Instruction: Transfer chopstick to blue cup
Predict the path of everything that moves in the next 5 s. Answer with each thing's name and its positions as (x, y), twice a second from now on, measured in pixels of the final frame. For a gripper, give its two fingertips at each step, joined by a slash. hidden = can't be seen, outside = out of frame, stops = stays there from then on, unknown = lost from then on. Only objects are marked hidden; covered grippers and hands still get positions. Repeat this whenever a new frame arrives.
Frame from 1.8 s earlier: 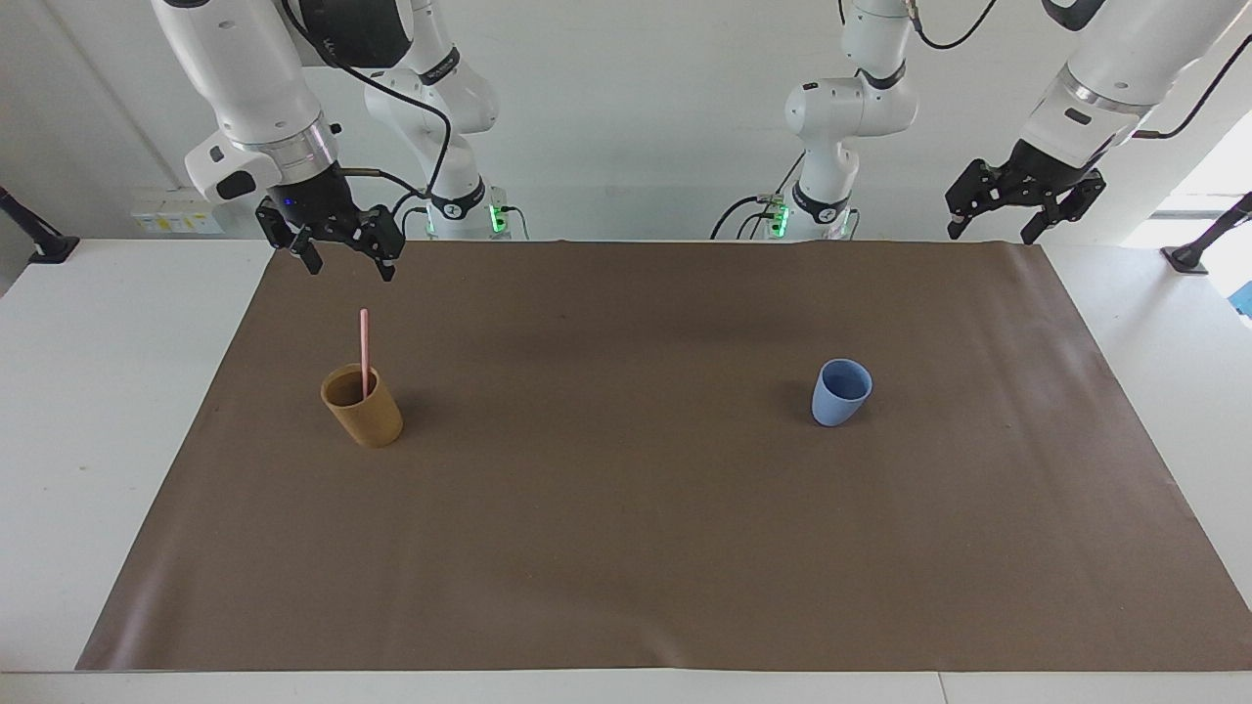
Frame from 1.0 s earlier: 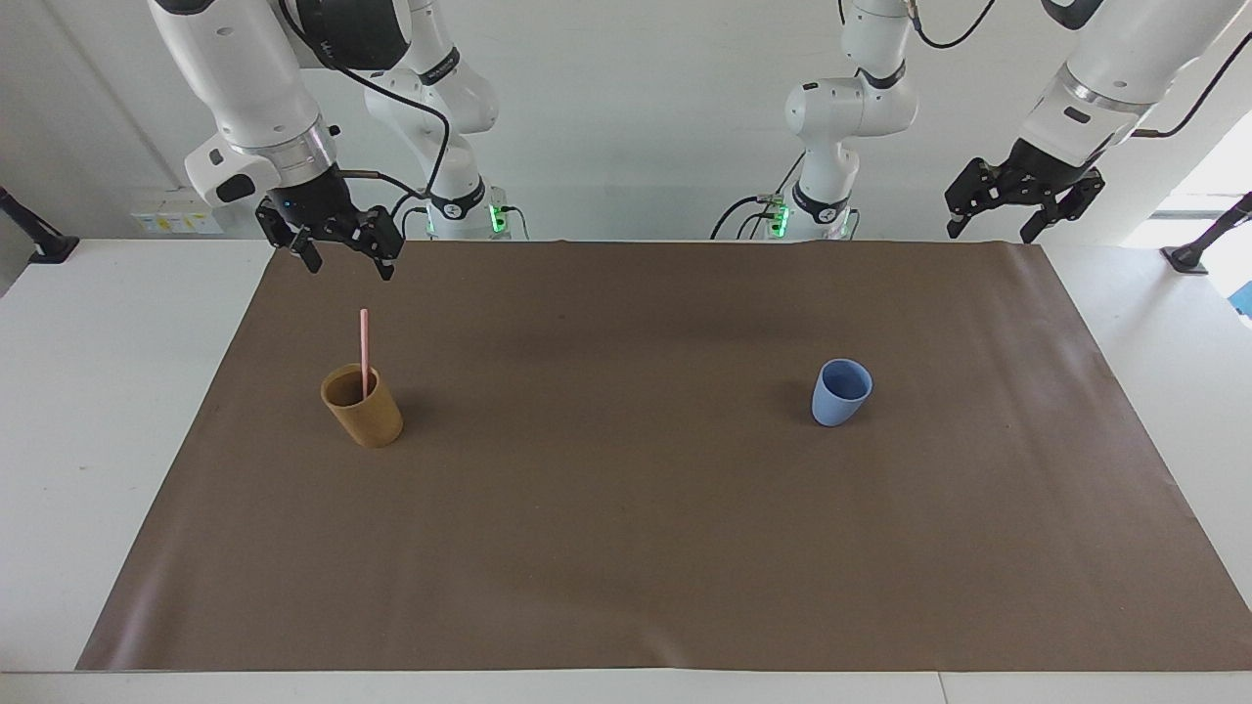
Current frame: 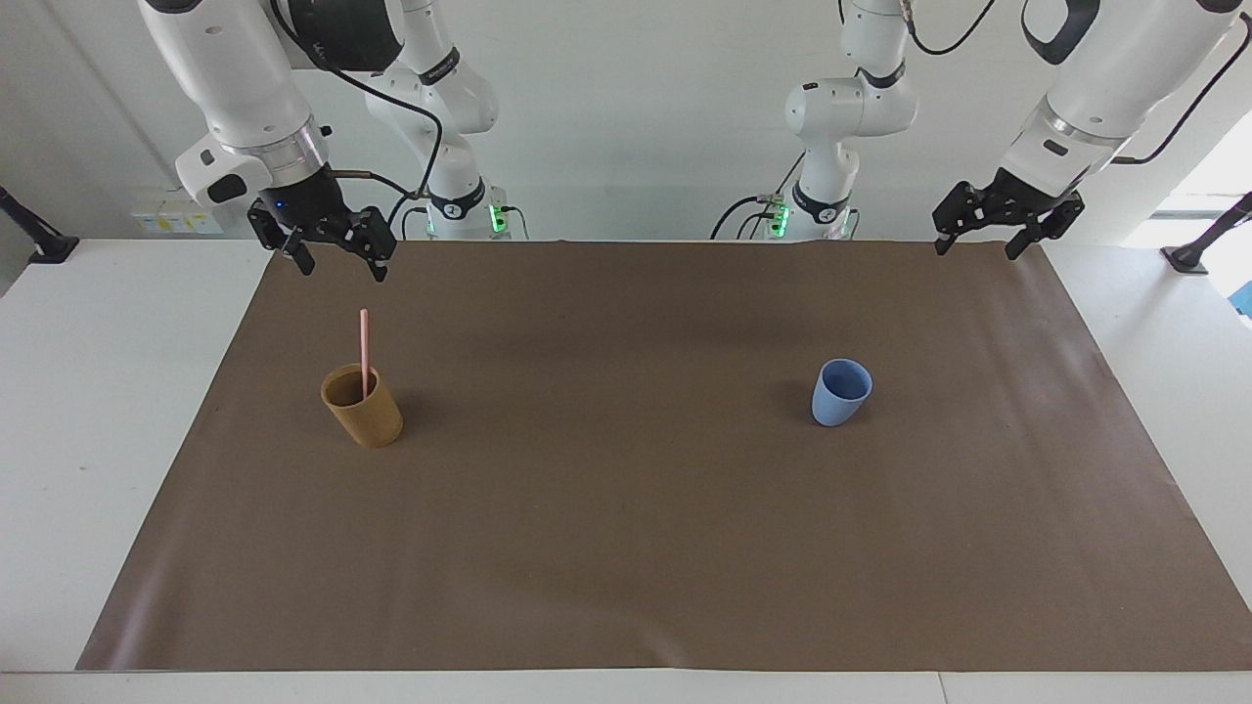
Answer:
blue cup: (841, 393) (841, 393) (841, 393) (841, 393) (843, 393) (847, 391) (804, 372) (697, 356) (614, 365) (594, 365) (589, 368)
robot's left gripper: (945, 251)/(1011, 254) (915, 330)/(971, 325) (862, 386)/(912, 377) (847, 394)/(894, 385) (859, 395)/(876, 392) (866, 394)/(869, 393) (852, 365)/(855, 365) (700, 348)/(703, 347) (636, 365)/(639, 364) (606, 361)/(609, 360) (598, 371)/(613, 368)

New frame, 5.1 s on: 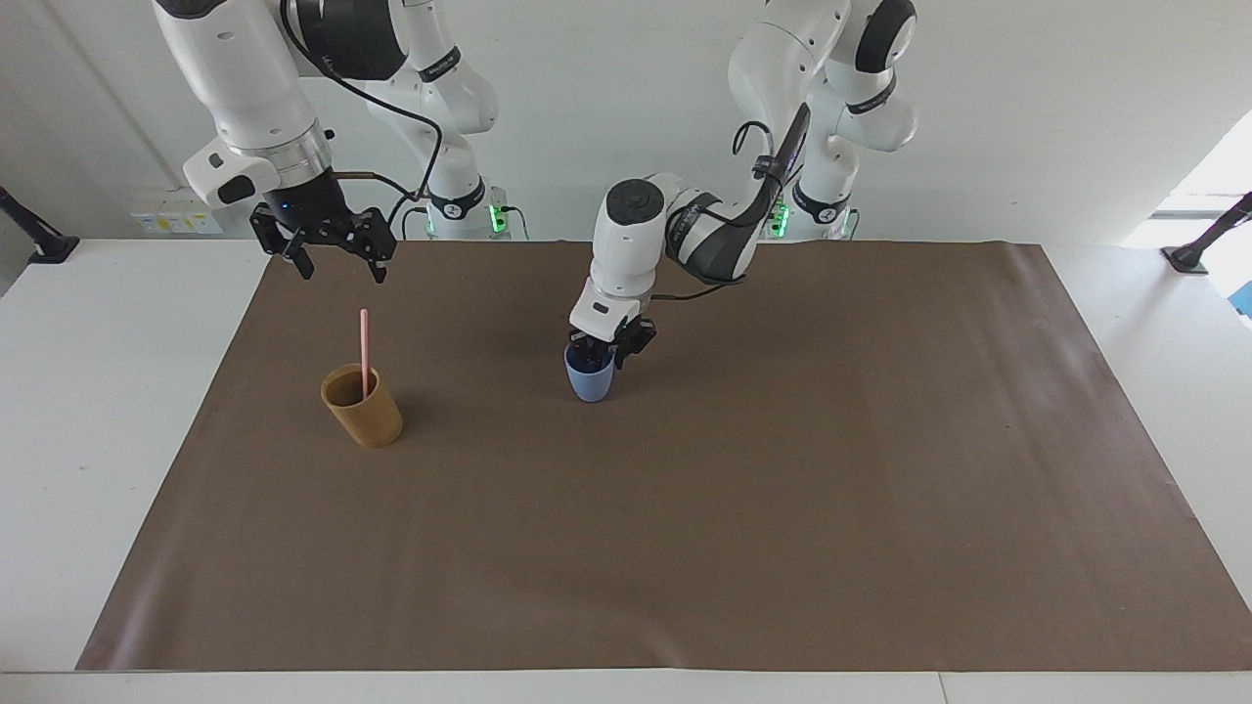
pink chopstick: (364, 370) (364, 370) (364, 370) (364, 370) (364, 370) (364, 370) (364, 370) (364, 369) (369, 366) (364, 353) (349, 323)
robot's left gripper: (597, 372)/(616, 369) (624, 358)/(676, 345) (745, 375)/(799, 361) (860, 367)/(917, 362) (936, 321)/(999, 322) (963, 245)/(1032, 248) (972, 218)/(1043, 221) stops
robot's right gripper: (311, 273)/(379, 277) (307, 281)/(375, 285) (315, 319)/(379, 324) (331, 325)/(392, 328) (334, 331)/(396, 331) (340, 333)/(391, 329) (349, 337)/(378, 334) (353, 337)/(377, 333) (361, 336)/(368, 335) (353, 316)/(360, 315) (333, 274)/(341, 273)

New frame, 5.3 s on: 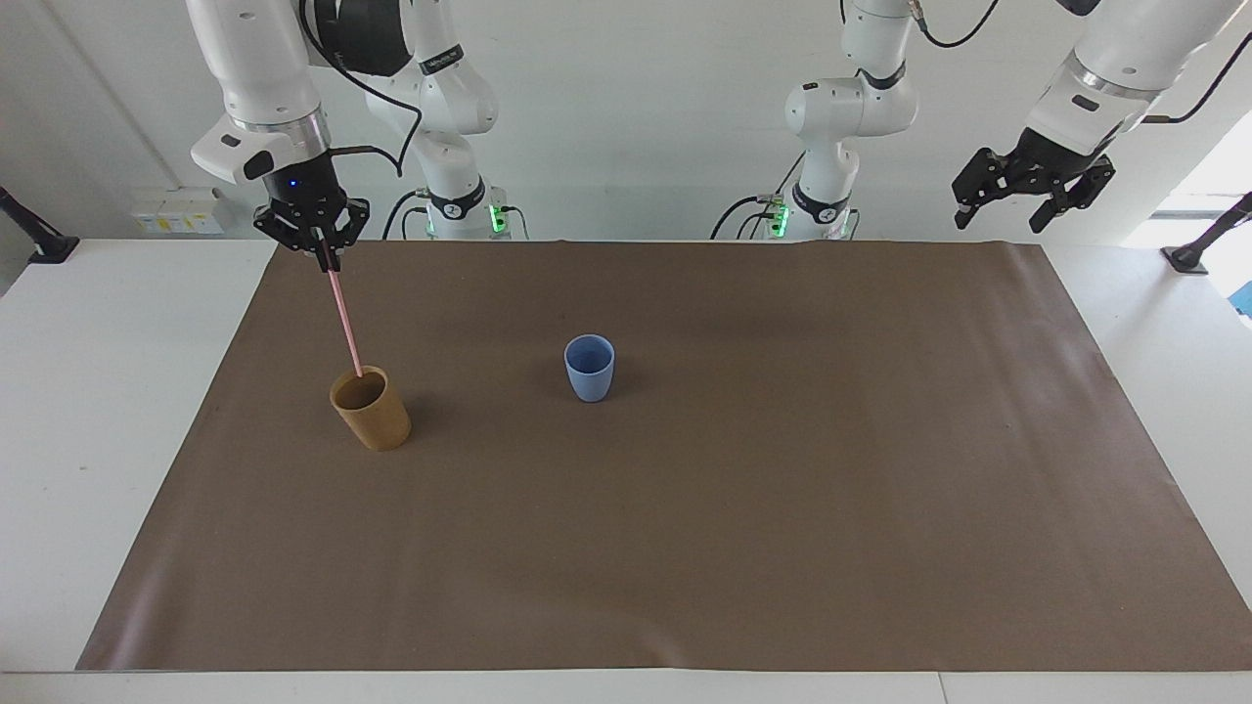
pink chopstick: (340, 307) (360, 294) (455, 279) (538, 273) (568, 295) (581, 322) (586, 330) stops
robot's right gripper: (327, 267)/(335, 267) (340, 248)/(347, 248) (449, 242)/(456, 242) (536, 231)/(543, 231) (566, 257)/(572, 257) (570, 280)/(576, 280) (576, 287)/(582, 286) (566, 286)/(592, 285) (499, 279)/(560, 278) (422, 266)/(487, 270) (349, 253)/(419, 260)

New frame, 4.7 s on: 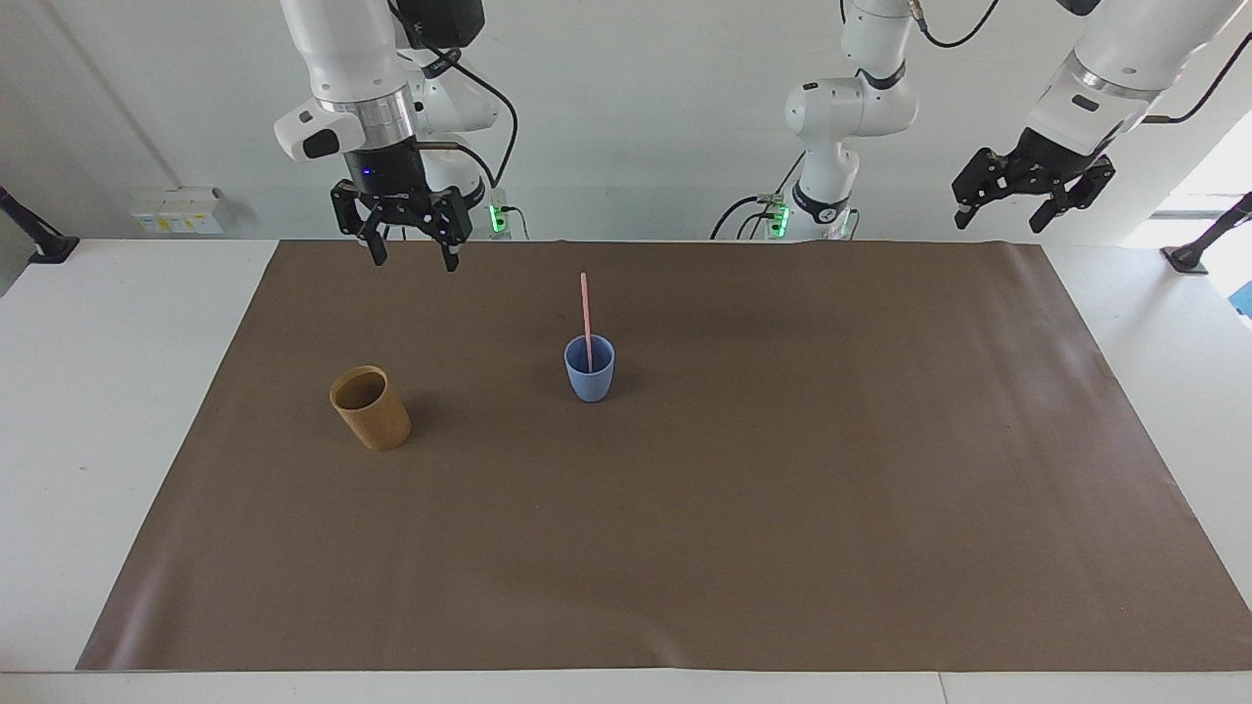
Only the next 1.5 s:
robot's right gripper: (383, 260)/(450, 266) (348, 253)/(417, 260) (338, 254)/(407, 260) (338, 256)/(406, 261)

